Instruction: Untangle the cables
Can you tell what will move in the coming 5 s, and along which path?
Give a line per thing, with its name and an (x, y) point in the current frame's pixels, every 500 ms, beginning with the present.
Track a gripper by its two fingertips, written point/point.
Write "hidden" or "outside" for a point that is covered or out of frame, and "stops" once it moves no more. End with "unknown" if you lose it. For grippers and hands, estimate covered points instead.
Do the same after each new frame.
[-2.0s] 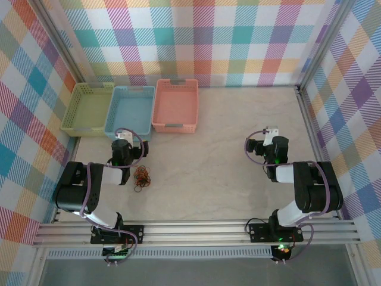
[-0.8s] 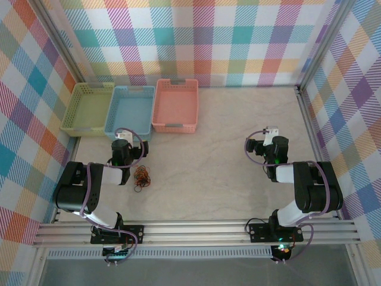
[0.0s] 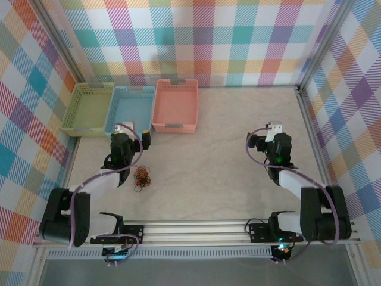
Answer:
green plastic basket: (89, 109) (89, 109) (89, 109) (89, 109) (92, 110) (109, 112) (130, 113) (142, 111) stops
blue plastic basket: (130, 113) (130, 113) (130, 113) (130, 113) (134, 113) (153, 112) (174, 113) (187, 114) (189, 113) stops
pink plastic basket: (176, 105) (176, 105) (176, 105) (176, 105) (178, 105) (196, 103) (216, 102) (229, 102) (232, 102) stops
robot's left gripper: (121, 130)/(143, 130) (97, 107)/(116, 96) (92, 104)/(109, 95) (105, 112)/(118, 104) (110, 113)/(121, 107) (131, 113)/(134, 112) (152, 114)/(153, 114) (165, 113)/(166, 113) (167, 110)/(176, 109) (143, 106)/(157, 103) (131, 149)/(145, 146)
robot's right gripper: (253, 132)/(274, 131) (245, 128)/(262, 130) (228, 136)/(244, 135) (227, 137)/(243, 136) (227, 137)/(243, 136) (226, 138)/(242, 138) (226, 140)/(242, 140) (226, 141)/(242, 140) (224, 142)/(239, 141) (194, 146)/(201, 142) (179, 142)/(184, 140)

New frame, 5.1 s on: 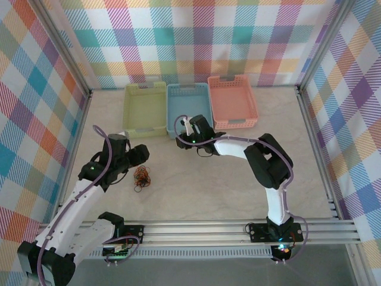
tangled multicoloured cable bundle: (142, 178) (142, 178) (142, 178) (152, 177) (188, 175) stops
thin orange cable: (142, 175) (142, 175) (142, 175) (153, 175) (189, 173) stops
robot's left gripper: (129, 153)/(144, 149) (127, 164)/(141, 158) (131, 173)/(147, 165) (150, 176)/(159, 174) (187, 175)/(197, 175) (177, 168)/(187, 168) (164, 173)/(172, 172) (167, 175)/(175, 174) (168, 176)/(176, 175) stops
robot's right gripper: (178, 139)/(183, 137) (177, 131)/(182, 129) (190, 132)/(197, 128) (197, 145)/(205, 140) (209, 142)/(218, 139) (209, 144)/(217, 141) (192, 151)/(199, 147) (186, 158)/(192, 153) (185, 159)/(190, 154) (185, 158)/(189, 154) (184, 163)/(188, 159)

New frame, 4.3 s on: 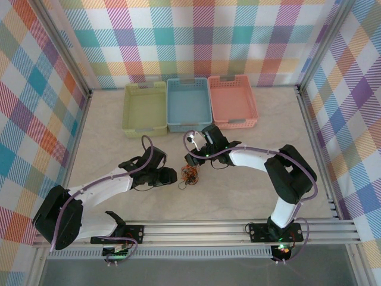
tangled multicoloured cable bundle: (189, 175) (189, 175) (189, 175) (190, 175) (192, 174) (192, 174) (190, 173) (188, 172) (184, 172) (178, 175) (176, 177)
robot's left gripper: (167, 177)/(175, 176) (168, 178)/(175, 177) (168, 179)/(175, 178) (173, 178)/(182, 177) (180, 177)/(191, 176) (187, 176)/(192, 175) (186, 175)/(187, 175) (180, 176)/(180, 176) (172, 175)/(173, 175) (163, 175)/(164, 175) (161, 178)/(162, 178)
robot's right gripper: (185, 158)/(189, 154) (183, 160)/(188, 155) (186, 161)/(188, 159) (187, 158)/(188, 158) (190, 156)/(191, 156) (194, 155)/(194, 155) (200, 153)/(200, 153) (213, 147)/(213, 147) (226, 145)/(226, 145) (234, 143)/(235, 143) (241, 142)/(242, 142)

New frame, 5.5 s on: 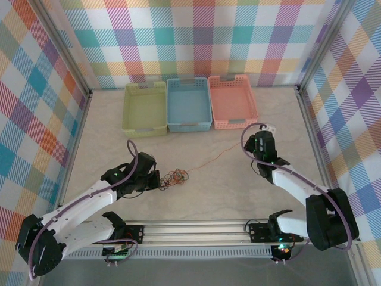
tangled multicoloured cable bundle: (173, 179) (170, 181) (169, 182) (168, 182) (168, 182) (167, 182) (168, 181) (168, 179) (168, 177) (177, 172) (188, 161)
thin orange cable: (198, 165) (205, 163) (206, 162) (205, 161) (204, 158) (203, 156) (203, 151) (205, 144) (207, 137) (195, 135) (190, 133)
robot's left gripper: (157, 178)/(157, 178) (154, 178)/(155, 178) (151, 179)/(159, 178) (178, 144)/(190, 146) (221, 133)/(230, 143) (223, 134)/(230, 142) (212, 147)/(215, 150) (197, 148)/(199, 149) (193, 147)/(193, 148) (190, 142)/(190, 142) (192, 125)/(193, 125)
robot's right gripper: (256, 136)/(256, 136) (271, 136)/(271, 136) (266, 134)/(266, 135) (254, 125)/(254, 125) (246, 126)/(247, 126) (244, 128)/(244, 128) (251, 117)/(252, 117) (264, 107)/(264, 107) (274, 104)/(275, 104) (266, 125)/(266, 125) (244, 127)/(251, 127)

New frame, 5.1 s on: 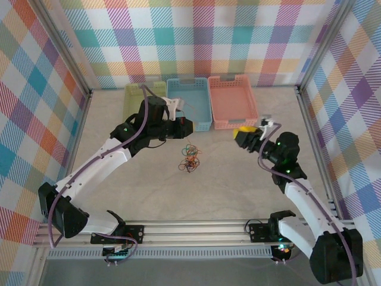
tangled multicoloured cable bundle: (190, 159) (188, 163) (188, 165) (188, 167) (190, 169) (192, 171) (194, 172) (195, 172) (189, 170) stops
thin orange cable: (190, 133) (190, 137) (190, 136) (190, 135) (190, 132) (193, 126) (195, 117) (190, 108) (177, 101) (166, 99) (156, 98)
robot's left gripper: (193, 124)/(193, 124) (194, 125)/(194, 125) (198, 128)/(198, 128) (199, 127)/(199, 127) (203, 118)/(204, 118) (204, 110)/(204, 110) (202, 94)/(202, 94) (196, 84)/(196, 84) (187, 76)/(188, 76) (170, 69)/(170, 69) (145, 68)/(145, 68)
robot's right gripper: (235, 129)/(241, 127) (192, 154)/(196, 143) (186, 148)/(189, 139) (184, 148)/(186, 141) (185, 154)/(187, 149) (187, 156)/(188, 151) (188, 158)/(189, 152) (188, 159)/(190, 153) (189, 160)/(191, 155) (193, 152)/(197, 146) (199, 147)/(205, 142)

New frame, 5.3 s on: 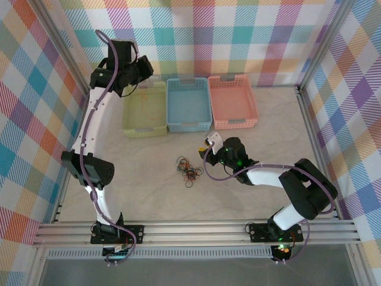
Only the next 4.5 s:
tangled multicoloured cable bundle: (189, 170) (189, 170) (189, 170) (189, 170) (189, 170) (189, 170) (189, 170) (190, 170) (193, 166) (193, 162)
thin orange cable: (150, 98) (147, 101) (146, 108) (150, 112) stops
robot's left gripper: (147, 67)/(148, 67) (146, 71)/(147, 71) (152, 95)/(152, 95) (143, 117)/(157, 112) (156, 145)/(169, 142) (160, 147)/(172, 145) (161, 146)/(173, 144) (161, 147)/(174, 145) (165, 149)/(177, 149) (171, 151)/(183, 151)
robot's right gripper: (200, 147)/(205, 142) (200, 148)/(206, 142) (200, 148)/(206, 142) (200, 148)/(206, 142) (198, 155)/(204, 148) (197, 163)/(202, 155) (196, 170)/(201, 161) (198, 168)/(198, 167) (200, 161)/(200, 160) (199, 157)/(200, 157)

